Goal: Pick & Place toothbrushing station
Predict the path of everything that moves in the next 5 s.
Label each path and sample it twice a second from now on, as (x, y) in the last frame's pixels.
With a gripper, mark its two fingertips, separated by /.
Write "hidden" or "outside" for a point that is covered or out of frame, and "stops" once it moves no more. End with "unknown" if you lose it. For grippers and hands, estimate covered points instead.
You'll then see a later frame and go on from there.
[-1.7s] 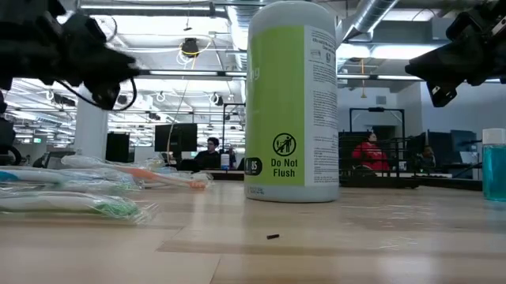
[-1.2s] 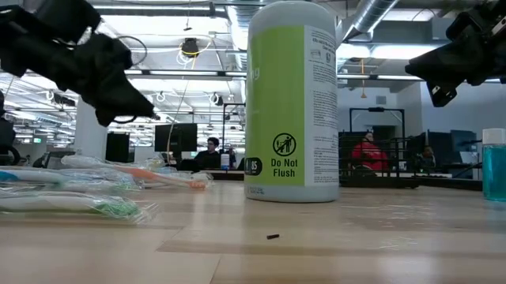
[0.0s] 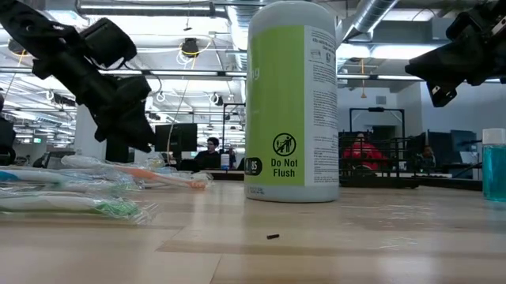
wrapped orange toothbrush: (126, 168) (126, 168) (126, 169) (127, 169) (133, 160) (142, 135) (158, 93) (180, 46) (207, 9) (240, 0) hidden
wrapped blue toothbrush: (133, 173) (133, 173) (133, 173) (133, 173) (139, 163) (147, 148) (126, 164) (111, 179) stops
robot's left gripper: (150, 153)/(157, 147) (149, 162)/(157, 158) (152, 169)/(158, 166) (159, 165)/(159, 165) (165, 151)/(165, 151) (173, 114)/(173, 114) (184, 59)/(184, 59) outside outside outside outside
robot's right gripper: (410, 64)/(407, 69) (410, 64)/(407, 69) (410, 64)/(407, 69) (410, 65)/(407, 70) (410, 66)/(407, 71) (408, 67)/(405, 72) (405, 43)/(402, 48) (406, 31)/(403, 36) (405, 21)/(402, 28) outside outside

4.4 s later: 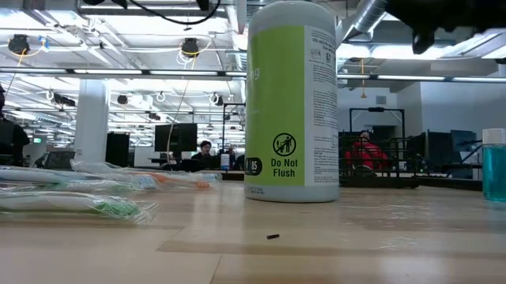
wrapped orange toothbrush: (240, 0) hidden hidden hidden hidden hidden hidden hidden hidden (347, 46) (369, 61)
robot's right gripper: outside/(383, 5) outside outside outside outside outside outside outside outside (332, 19)/(332, 19) (366, 47)/(366, 47)

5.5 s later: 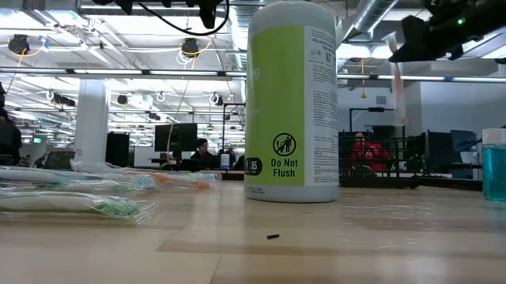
wrapped orange toothbrush: (397, 80) (402, 94) (401, 101) (398, 110) (397, 121) (398, 130) (398, 133) (398, 135) stops
robot's right gripper: (391, 62)/(391, 62) (399, 69)/(399, 69) (398, 74)/(398, 74) (396, 84)/(396, 84) (392, 94)/(392, 94) (394, 104)/(394, 104) (394, 108)/(395, 108) (393, 111)/(393, 111) (392, 117)/(393, 117) (389, 118)/(396, 119) (385, 114)/(399, 116)

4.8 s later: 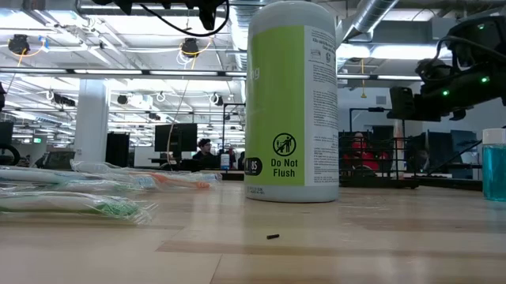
robot's right gripper: (387, 116)/(398, 118) (384, 106)/(399, 107) (380, 83)/(393, 84) (380, 53)/(386, 56) (434, 62)/(428, 71) (479, 92)/(469, 102) (494, 105)/(482, 114) (497, 108)/(487, 116) (502, 115)/(492, 122) (502, 121)/(492, 126) (499, 120)/(491, 126)

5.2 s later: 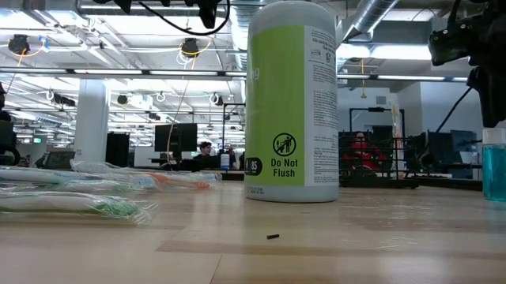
small blue mouthwash bottle: (496, 166) (496, 166) (496, 166) (496, 166) (481, 147) (446, 119) (402, 108) (379, 107) (370, 116) (372, 120) (364, 124)
robot's right gripper: (499, 120)/(491, 127) outside/(496, 138) (501, 138)/(492, 138) (499, 137)/(495, 138) (496, 122)/(492, 124) (446, 88)/(445, 91) (402, 85)/(403, 88) (383, 89)/(386, 90) (370, 102)/(373, 103) (370, 105)/(373, 106) (365, 109)/(368, 110)

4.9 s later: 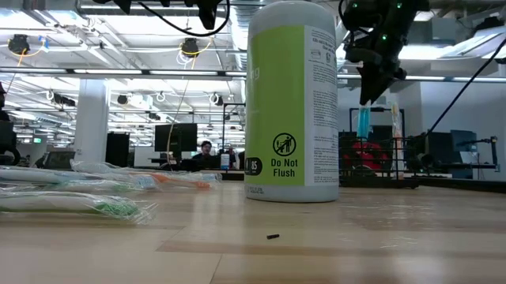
small blue mouthwash bottle: (364, 121) (365, 138) (363, 147) (361, 155) (361, 159) stops
robot's right gripper: (363, 107)/(367, 107) (365, 122)/(368, 123) (363, 129)/(366, 130) (357, 145)/(362, 145) (358, 146)/(362, 146) (358, 141)/(363, 142) (366, 119)/(371, 121) (391, 95)/(391, 100) (481, 57)/(469, 70) outside outside

